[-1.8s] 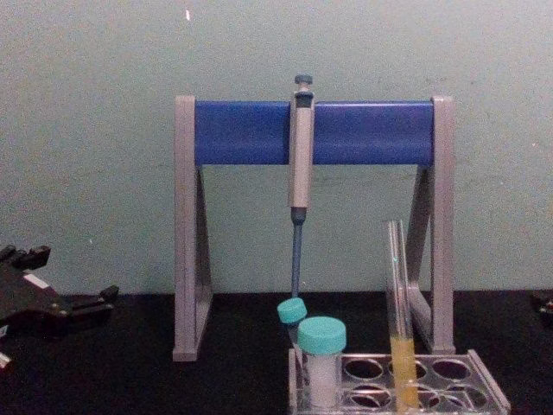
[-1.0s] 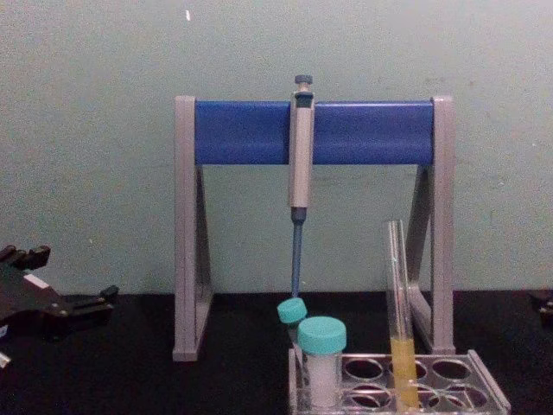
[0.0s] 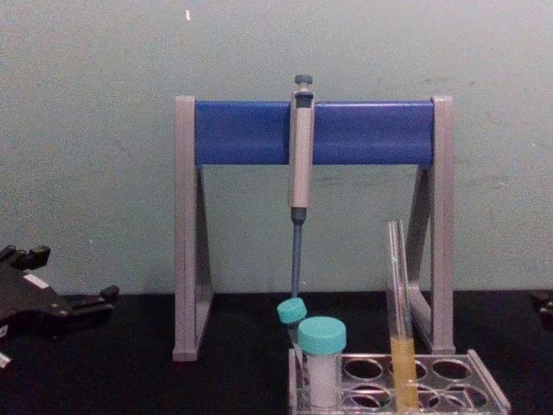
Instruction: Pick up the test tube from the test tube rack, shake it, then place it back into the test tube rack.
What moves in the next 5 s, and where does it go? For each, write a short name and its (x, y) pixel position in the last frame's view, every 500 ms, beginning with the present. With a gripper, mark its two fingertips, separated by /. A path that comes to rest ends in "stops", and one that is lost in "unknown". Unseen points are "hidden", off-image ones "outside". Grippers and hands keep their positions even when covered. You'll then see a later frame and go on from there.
glass test tube with yellow liquid: (402, 329) (402, 329) (402, 329) (402, 329) (402, 329) (402, 329) (402, 329) (402, 329) (400, 330) (398, 330) (404, 313)
robot's right gripper: (535, 296)/outside (535, 296)/outside (531, 295)/outside (493, 307)/(551, 276) (433, 318)/(487, 288) (372, 301)/(426, 273) (358, 298)/(412, 271) (362, 295)/(409, 272) (374, 289)/(398, 277) (382, 286)/(395, 280) (385, 273)/(398, 267)

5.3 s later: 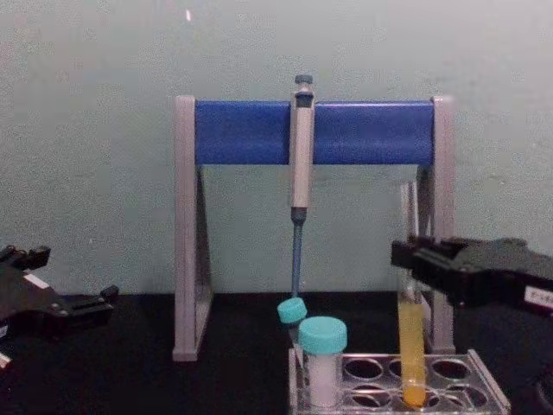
glass test tube with yellow liquid: (410, 295) (424, 216) (422, 202) (442, 218) (450, 226) (431, 211) (429, 201) (456, 211) (469, 226) (451, 219) (434, 212)
robot's right gripper: (398, 250)/(411, 244) (422, 173)/(435, 169) (413, 158)/(427, 154) (459, 163)/(473, 159) (426, 185)/(439, 179) (393, 165)/(406, 161) (428, 158)/(441, 155) (456, 156)/(470, 153) (460, 197)/(473, 191) (392, 190)/(405, 184) (407, 167)/(420, 163)

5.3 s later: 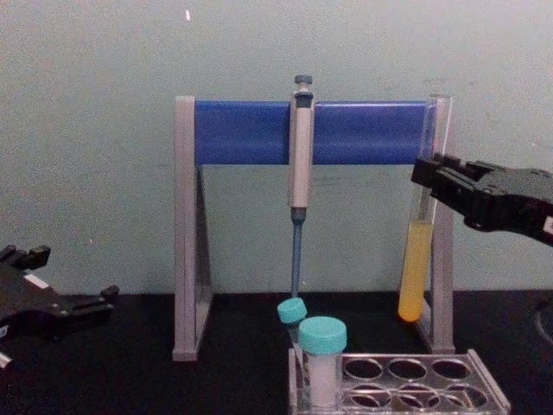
glass test tube with yellow liquid: (423, 208) (434, 207) (457, 226) (431, 256) (380, 227) (416, 213) (419, 211) (422, 210) (424, 208) (426, 210) (428, 233)
robot's right gripper: (421, 166)/(434, 163) (422, 165)/(436, 161) (463, 175)/(477, 170) (427, 205)/(440, 199) (376, 183)/(390, 178) (412, 171)/(425, 167) (421, 171)/(434, 166) (420, 169)/(433, 165) (421, 164)/(435, 160) (423, 164)/(437, 160) (425, 187)/(438, 183)

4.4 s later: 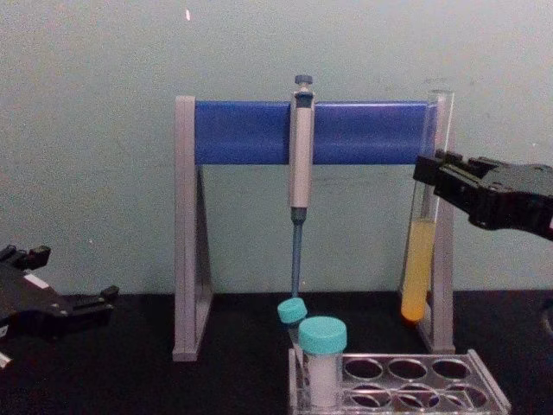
glass test tube with yellow liquid: (426, 206) (427, 229) (423, 250) (420, 266) (420, 287) (419, 309) (416, 329) (414, 333) stops
robot's right gripper: (423, 164)/(436, 159) (426, 178)/(439, 173) (420, 211)/(433, 206) (416, 218)/(430, 213) (414, 241)/(428, 237) (417, 267)/(430, 262) (416, 287)/(429, 282) (412, 293)/(426, 287) (411, 292)/(425, 287) (396, 296)/(434, 280) (387, 301)/(445, 277)

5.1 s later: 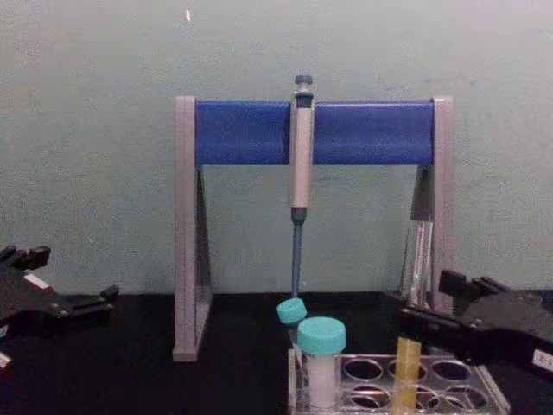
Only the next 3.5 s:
robot's right gripper: (387, 301)/(445, 277) (435, 300)/(494, 273) (518, 322)/outside (507, 378)/outside stops

